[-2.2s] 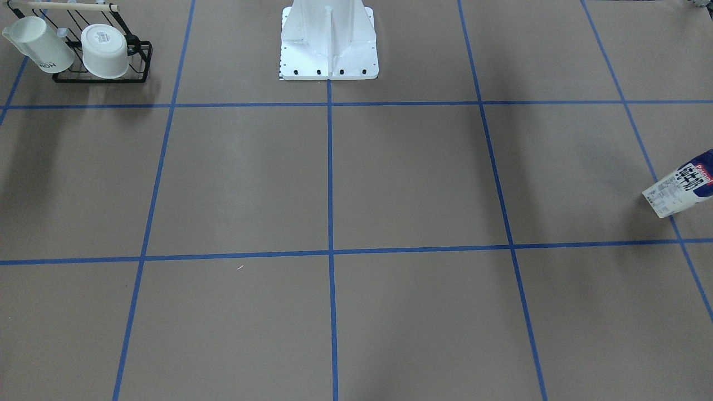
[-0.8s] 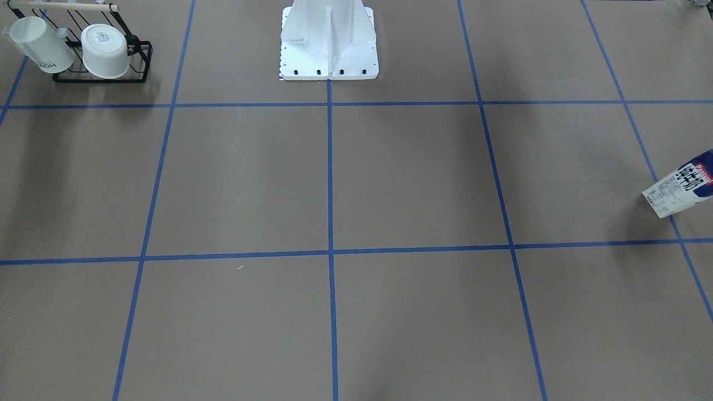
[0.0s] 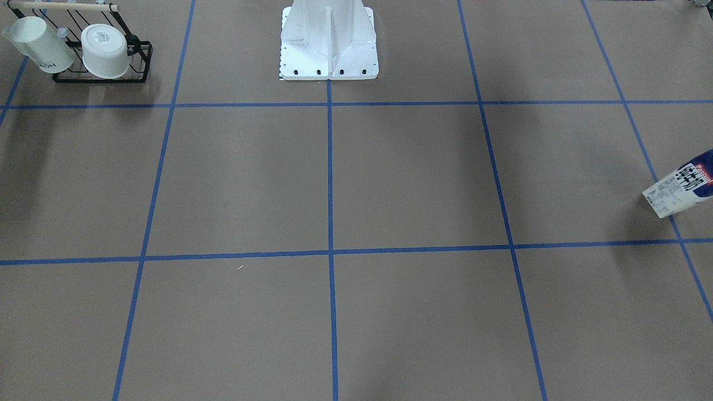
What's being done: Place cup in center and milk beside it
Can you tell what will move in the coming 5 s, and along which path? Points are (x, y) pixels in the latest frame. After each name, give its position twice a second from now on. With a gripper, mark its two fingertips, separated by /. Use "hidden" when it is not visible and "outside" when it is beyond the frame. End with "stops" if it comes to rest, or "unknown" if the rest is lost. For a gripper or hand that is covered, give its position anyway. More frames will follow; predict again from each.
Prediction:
white mug: hidden hidden hidden hidden hidden (31, 247) (135, 229) (243, 198) (297, 179) (313, 167) (328, 157)
left gripper: outside outside outside outside outside (32, 227)/(23, 233) (144, 212)/(136, 216) (259, 186)/(252, 188) (316, 169)/(310, 171) (334, 160)/(327, 161) (348, 153)/(339, 153)

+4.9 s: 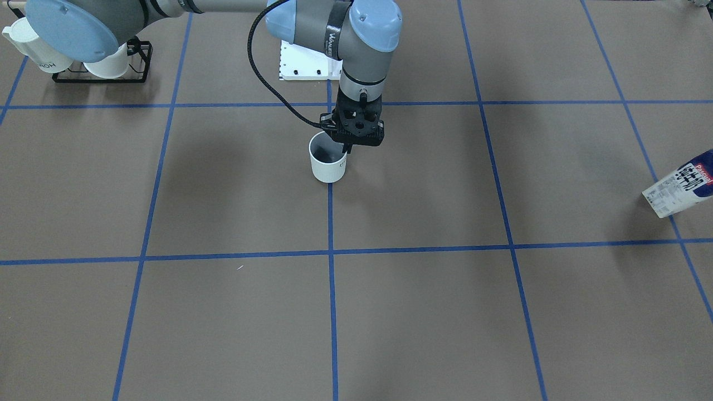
left gripper: (349, 151)/(342, 151) (345, 166)/(316, 166) (341, 180)/(289, 181) outside outside outside outside outside outside outside outside

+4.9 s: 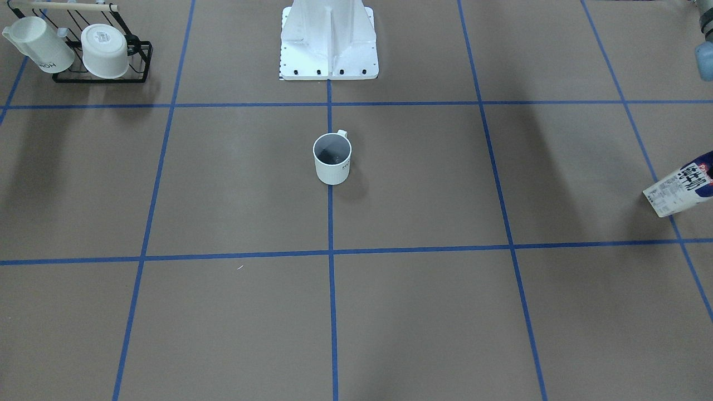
blue and white milk carton: (685, 185) (684, 182) (677, 175) (620, 168) (521, 163) (422, 158) (387, 155) (376, 152) stops
right gripper: outside outside (697, 156)/(712, 148) (640, 154)/(658, 146) (531, 149)/(555, 142) (421, 145)/(452, 138) (382, 142)/(413, 135) (385, 139)/(419, 134) (421, 136)/(464, 134) (457, 133)/(510, 134) outside

